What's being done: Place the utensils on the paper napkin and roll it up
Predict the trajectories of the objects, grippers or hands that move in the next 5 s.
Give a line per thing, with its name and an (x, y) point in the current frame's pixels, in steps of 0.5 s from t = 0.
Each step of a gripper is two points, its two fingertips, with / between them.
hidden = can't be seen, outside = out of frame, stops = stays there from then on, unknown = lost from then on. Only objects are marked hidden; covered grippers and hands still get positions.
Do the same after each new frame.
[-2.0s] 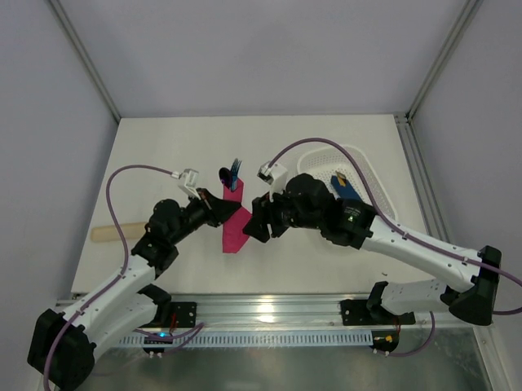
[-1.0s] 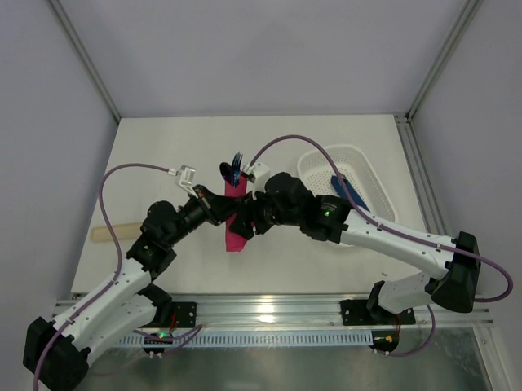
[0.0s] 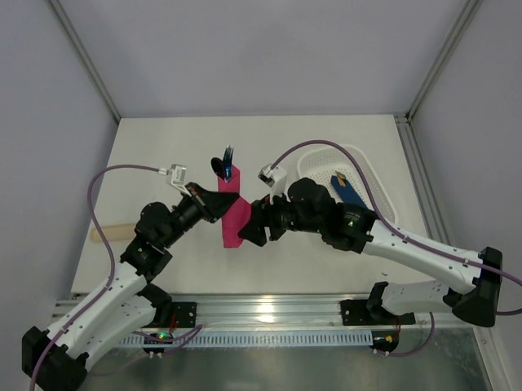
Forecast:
robot's right gripper: (240, 232)/(253, 221) (252, 227)/(260, 222) (252, 228)/(256, 220) (247, 222)/(252, 216) (243, 219)/(244, 217) (245, 219)/(245, 219) (239, 216)/(239, 216) (237, 221)/(240, 219) (256, 210)/(264, 204) (231, 223)/(242, 213) (224, 223)/(237, 211)

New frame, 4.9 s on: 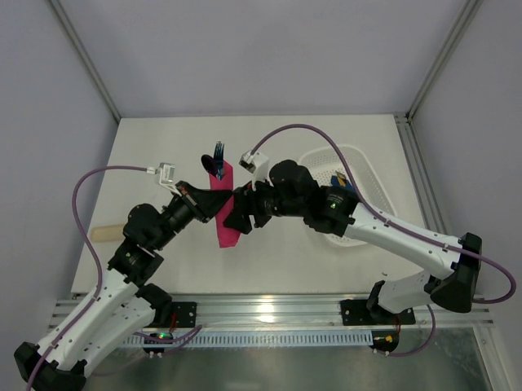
robot's left gripper: (230, 191)/(231, 191) (230, 189)/(231, 189) (230, 188)/(230, 188) (229, 186)/(230, 186) (227, 184)/(228, 184) (227, 184)/(227, 185) (227, 185)/(228, 185) (228, 187)/(228, 187) (227, 190)/(231, 190) (227, 196)/(234, 199) (235, 202)/(241, 206)
robot's right gripper: (225, 223)/(238, 212) (221, 231)/(232, 220) (220, 235)/(228, 225) (219, 237)/(226, 229) (218, 235)/(222, 230) (218, 236)/(221, 231) (219, 234)/(220, 233) (221, 235)/(222, 235) stops

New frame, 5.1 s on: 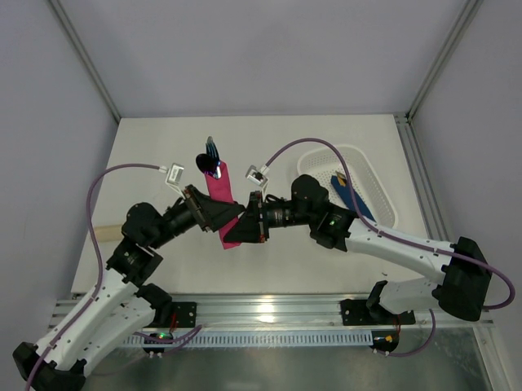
robot's left gripper: (238, 203)/(243, 206) (235, 204)/(241, 207) (214, 201)/(228, 206) (237, 197)/(247, 202) (245, 202)/(249, 206) (242, 207)/(246, 210) (241, 208)/(243, 210) (242, 209)/(242, 209) (244, 208)/(244, 209) (246, 210)/(246, 210) (247, 204)/(248, 204)
robot's right gripper: (224, 237)/(224, 236) (224, 237)/(224, 236) (225, 237)/(225, 236) (225, 237)/(225, 236) (226, 236)/(226, 235) (227, 236)/(228, 235) (227, 236)/(228, 236) (228, 237)/(228, 236) (229, 238)/(230, 234) (235, 235)/(239, 221) (228, 235)/(230, 229)

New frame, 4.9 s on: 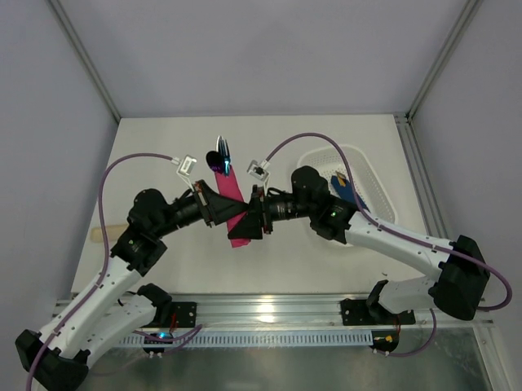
pink napkin roll with utensils: (229, 195) (231, 196) (230, 195) (229, 194) (229, 193) (228, 194) (228, 194) (228, 194) (230, 196) (243, 196) (258, 194)
robot's left gripper: (247, 204)/(248, 204) (248, 204)/(248, 204) (247, 201)/(247, 201) (247, 200)/(247, 200) (245, 201)/(246, 202) (246, 202)/(246, 202) (246, 202)/(246, 202) (246, 201)/(246, 201) (245, 204)/(245, 204) (255, 206)/(256, 206) (270, 204)/(271, 204)
robot's right gripper: (228, 235)/(230, 229) (231, 238)/(232, 234) (234, 246)/(234, 241) (234, 244)/(234, 242) (240, 240)/(242, 229) (230, 229)/(232, 222) (229, 225)/(231, 218) (230, 225)/(233, 218) (249, 224)/(254, 216) (320, 199)/(322, 199) (337, 208)/(337, 209)

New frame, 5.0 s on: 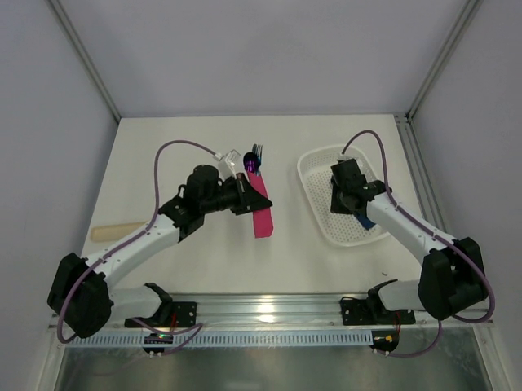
pink napkin roll with utensils: (259, 194) (261, 189) (261, 194) (268, 190) (286, 181) (303, 185) (309, 190) (310, 193) (311, 195) stops
white perforated basket: (347, 195) (347, 195) (333, 196) (324, 195) (323, 195) (322, 195) (322, 195) (322, 195) (321, 195) stops
blue napkin roll with gold utensils: (353, 201) hidden (343, 205) (335, 205) (333, 205) stops
robot's left gripper: (271, 204)/(271, 204) (271, 198)/(272, 198) (270, 204)/(271, 204) (270, 202)/(270, 202) (293, 192)/(293, 192) (313, 196)/(314, 196) (316, 201)/(317, 201) (315, 205)/(315, 205) (316, 207)/(317, 207) stops
robot's right gripper: (337, 209)/(337, 209) (323, 222)/(323, 222) (303, 221)/(303, 221) (289, 214)/(289, 214) (344, 183)/(344, 183) (356, 201)/(356, 201) (355, 201)/(357, 202) (358, 201)/(366, 204) (357, 205)/(363, 206) stops

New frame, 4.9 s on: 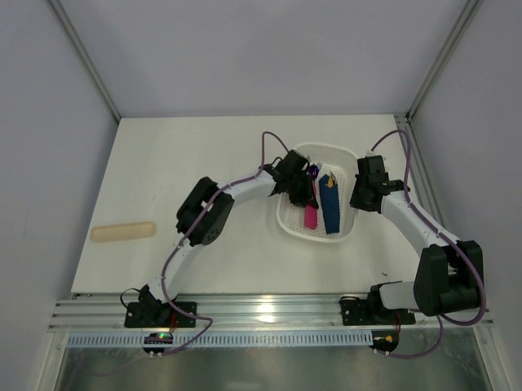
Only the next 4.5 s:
robot's left gripper: (316, 209)/(318, 209) (315, 209)/(323, 207) (313, 207)/(325, 206) (306, 205)/(318, 204) (302, 197)/(313, 197) (317, 198)/(317, 198) (310, 204)/(311, 204) (306, 205)/(306, 205) (306, 204)/(307, 204) (304, 194)/(304, 194)

